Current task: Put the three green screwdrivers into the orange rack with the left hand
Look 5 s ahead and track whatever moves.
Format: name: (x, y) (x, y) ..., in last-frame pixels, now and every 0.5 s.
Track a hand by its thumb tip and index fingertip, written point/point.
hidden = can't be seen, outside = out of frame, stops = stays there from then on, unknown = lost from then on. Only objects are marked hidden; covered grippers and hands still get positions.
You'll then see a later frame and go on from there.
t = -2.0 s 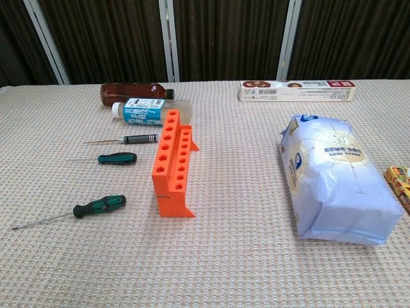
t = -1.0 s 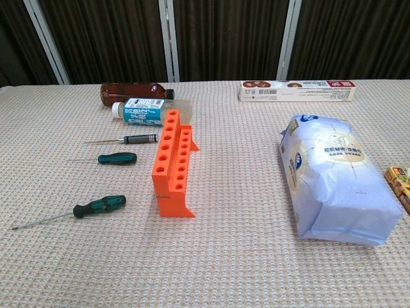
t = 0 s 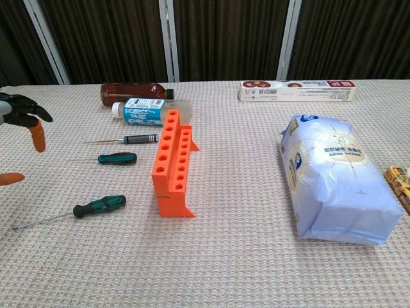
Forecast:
large green-black screwdriver: (82, 210) (82, 210) (82, 211) (82, 213) (81, 214) (81, 214) (78, 215) (78, 210) (87, 180) (102, 131) (118, 88)
left robot hand: (23, 177)/(41, 150) (73, 202)/(88, 178) (99, 217)/(112, 193) (93, 222)/(107, 198) (97, 220)/(110, 197) (101, 223)/(113, 200) (99, 224)/(111, 204) (100, 215)/(110, 198) (101, 179)/(109, 157) (104, 118)/(110, 93) (109, 63)/(117, 43)

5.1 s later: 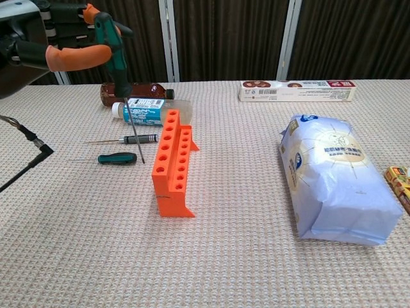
large green-black screwdriver: (121, 80) (138, 86) (138, 94) (147, 92) (152, 102) (152, 124) (154, 141) (156, 155) (156, 162) stops
left robot hand: (110, 52)/(118, 33) (131, 58)/(138, 40) (137, 67)/(139, 42) (142, 65)/(145, 40) (149, 75)/(149, 50) (147, 100)/(152, 78) (149, 121)/(155, 100) (149, 136)/(155, 115) (149, 144)/(155, 124) (147, 151)/(154, 130) (141, 135)/(154, 114)

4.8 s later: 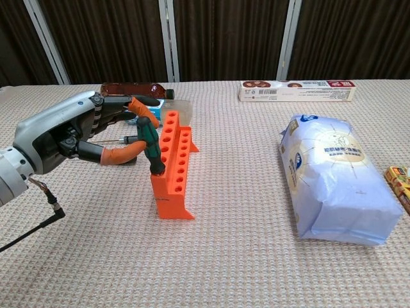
small teal-black screwdriver: (108, 158) (108, 158) (108, 158) (108, 158) (108, 158) (108, 158) (107, 158) (105, 158) (106, 155) (114, 127) (126, 92)
left robot hand: (145, 145)/(157, 126) (134, 119)/(150, 95) (101, 96)/(110, 94) (103, 124)/(112, 112) (107, 146)/(118, 129) (119, 161)/(130, 145) (124, 165)/(133, 152) (124, 166)/(131, 155) (122, 158)/(128, 148) (121, 118)/(125, 106) (121, 70)/(124, 56)

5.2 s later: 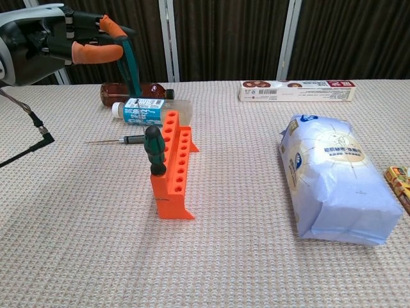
small teal-black screwdriver: (133, 80) (144, 79) (152, 81) (157, 90) (159, 97) (162, 113) (162, 123) (160, 128) (165, 126) stops
left robot hand: (122, 51)/(125, 37) (135, 50)/(138, 37) (144, 55)/(146, 41) (151, 66)/(153, 53) (153, 73)/(156, 60) (158, 92)/(160, 79) (160, 103)/(162, 90) (158, 108)/(161, 96) (154, 96)/(167, 74) (121, 76)/(138, 66) (108, 100)/(115, 94)

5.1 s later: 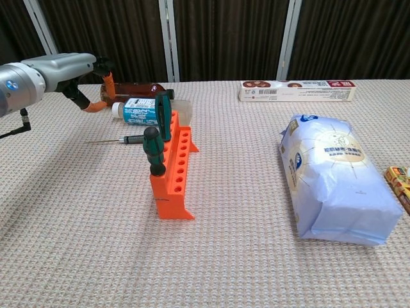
dark screwdriver with brass shaft: (128, 140) (128, 140) (128, 140) (128, 140) (128, 140) (128, 140) (126, 147) (124, 164) stops
left robot hand: (106, 103)/(112, 98) (122, 127)/(127, 117) (134, 138)/(139, 130) (135, 135)/(138, 128) (140, 137)/(143, 130) (140, 151)/(143, 144) (140, 157)/(143, 150) (133, 160)/(138, 154) (135, 155)/(142, 143) (144, 160)/(149, 145) (141, 169)/(147, 156)

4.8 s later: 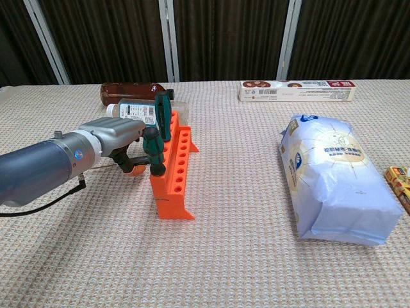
dark screwdriver with brass shaft: (124, 163) (121, 166) (121, 167) (120, 167) (120, 166) (115, 165) (93, 157) (98, 168) stops
left robot hand: (144, 168)/(149, 155) (134, 172)/(143, 160) (140, 166)/(149, 153) (141, 169)/(147, 160) (140, 171)/(145, 162) (132, 172)/(137, 162) (107, 164)/(115, 153) (114, 173)/(127, 159) (113, 175)/(121, 165) (116, 175)/(121, 165) (116, 177)/(120, 169)

